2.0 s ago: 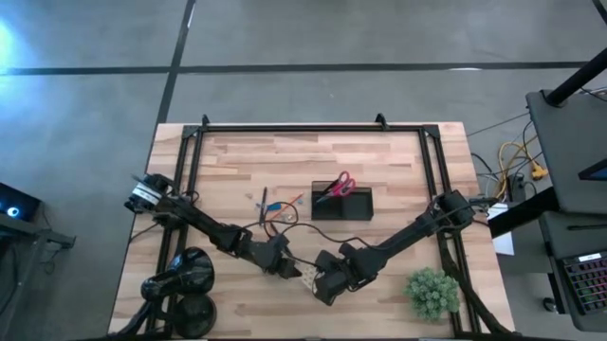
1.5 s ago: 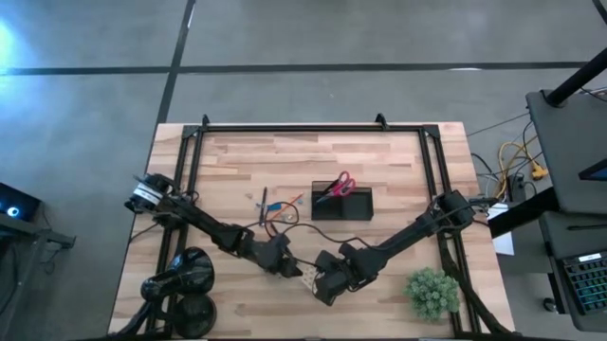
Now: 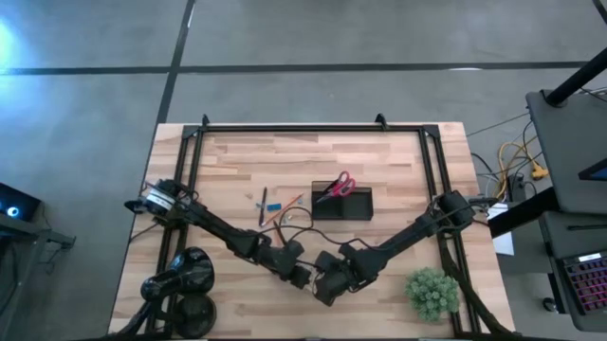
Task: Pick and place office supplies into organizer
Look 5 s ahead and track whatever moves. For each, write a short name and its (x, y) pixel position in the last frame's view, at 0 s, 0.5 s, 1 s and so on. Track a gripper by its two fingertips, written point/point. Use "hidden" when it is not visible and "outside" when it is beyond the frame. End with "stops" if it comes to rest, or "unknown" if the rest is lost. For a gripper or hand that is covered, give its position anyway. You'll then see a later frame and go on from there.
yellow sticky note pad: (311, 278) (318, 262) (331, 229) (346, 211) (357, 213) (359, 207) (356, 201) (356, 203) (354, 208) (352, 213) (353, 216)
black mesh organizer: (341, 202) (341, 202) (341, 202) (341, 202) (341, 202) (341, 202) (341, 201) (339, 200) (337, 206) (336, 213) (337, 216)
pink scissors: (340, 188) (340, 188) (340, 188) (340, 188) (340, 188) (340, 188) (339, 187) (337, 186) (335, 190) (335, 197) (336, 201)
robot's left gripper: (308, 280)/(310, 281) (308, 266)/(309, 266) (319, 224)/(320, 226) (334, 209)/(334, 210) (349, 208)/(349, 209) (349, 199)/(349, 200) (351, 200)/(351, 201) (346, 198)/(346, 200) (347, 211)/(346, 218) (346, 220)/(345, 228) (349, 234)/(349, 242)
robot's right gripper: (326, 276)/(328, 273) (337, 255)/(339, 252) (371, 237)/(374, 235) (375, 234)/(378, 232) (381, 228)/(384, 227) (383, 231)/(385, 230) stops

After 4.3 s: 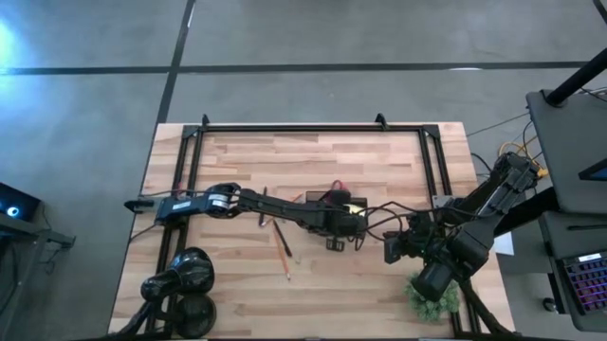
yellow sticky note pad: (352, 211) (353, 215) (353, 217) (352, 217) (353, 217) (356, 217) (358, 217) (361, 216) (365, 214) stops
black mesh organizer: (336, 211) (337, 216) (337, 216) (337, 216) (338, 216) (341, 217) (344, 217) (346, 217) (349, 217) stops
pink scissors: (334, 195) (336, 201) (336, 201) (336, 201) (337, 201) (340, 201) (342, 202) (344, 202) (347, 202) stops
robot's left gripper: (346, 215)/(345, 223) (348, 235)/(347, 243) (333, 226)/(333, 234) (297, 232)/(300, 240) (282, 228)/(285, 235) stops
robot's right gripper: (384, 233)/(387, 232) (384, 233)/(387, 232) (379, 241)/(382, 240) (359, 235)/(362, 234) (351, 226)/(354, 225) (359, 227)/(362, 226) (360, 226)/(363, 226) (361, 238)/(364, 237) (376, 222)/(379, 221) (353, 226)/(356, 225) (324, 222)/(327, 220)

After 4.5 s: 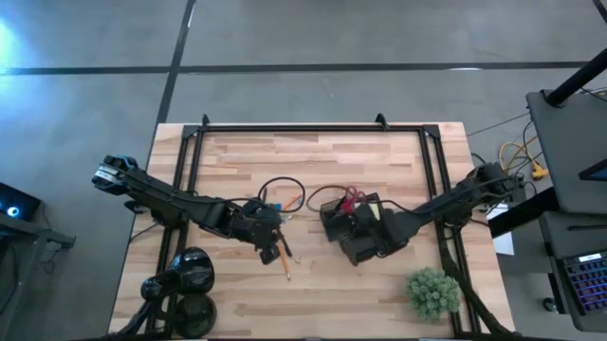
robot's left gripper: (281, 227)/(284, 235) (281, 228)/(283, 236) (280, 227)/(283, 234) (262, 197)/(269, 205) (253, 198)/(254, 209) (250, 194)/(248, 202) (250, 191)/(248, 198) (252, 192)/(250, 199) (251, 193)/(249, 200) (251, 194)/(250, 195) (284, 197)/(284, 199)
robot's right gripper: (353, 226)/(356, 225) (324, 222)/(327, 220) (322, 215)/(324, 213) (373, 230)/(378, 226) (399, 264)/(407, 256) (404, 265)/(411, 260) (406, 261)/(412, 257) (408, 258)/(414, 254) (407, 258)/(413, 254) (407, 257)/(413, 253) (405, 252)/(409, 250)

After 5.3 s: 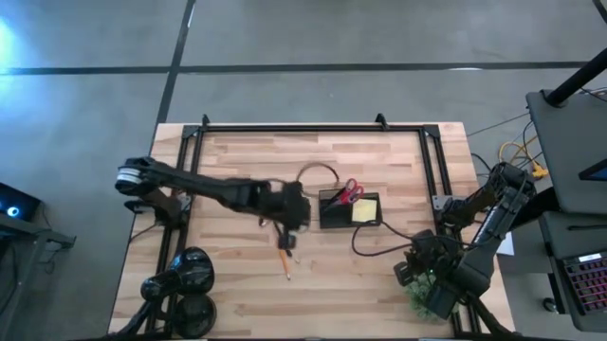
robot's left gripper: (311, 219)/(311, 221) (341, 218)/(341, 220) (338, 211)/(339, 216) (331, 211)/(333, 223) (293, 210)/(291, 217) (298, 198)/(303, 201) (298, 203)/(303, 205) (297, 196)/(302, 199) stops

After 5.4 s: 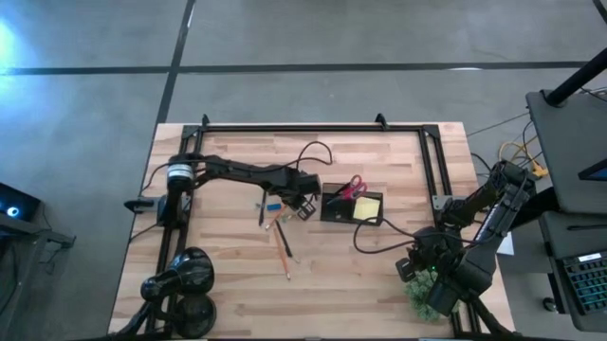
robot's left gripper: (298, 200)/(299, 201) (329, 227)/(330, 229) (329, 209)/(332, 212) (321, 212)/(327, 220) (288, 251)/(294, 257) (295, 262)/(302, 267) (296, 256)/(303, 261) (294, 258)/(301, 263) (294, 261)/(300, 266) (297, 261)/(299, 262) (337, 237)/(338, 238)

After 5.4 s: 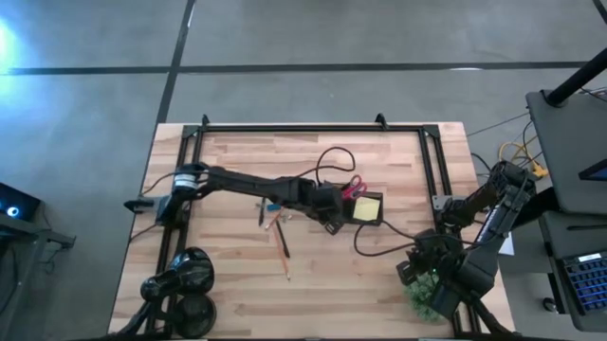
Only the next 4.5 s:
robot's left gripper: (329, 214)/(330, 215) (327, 209)/(333, 214) (292, 214)/(298, 225) (263, 212)/(269, 219) (251, 209)/(259, 213) (254, 202)/(261, 207) (255, 204)/(261, 208) (259, 205)/(260, 206) (309, 210)/(310, 211) (334, 209)/(336, 210)

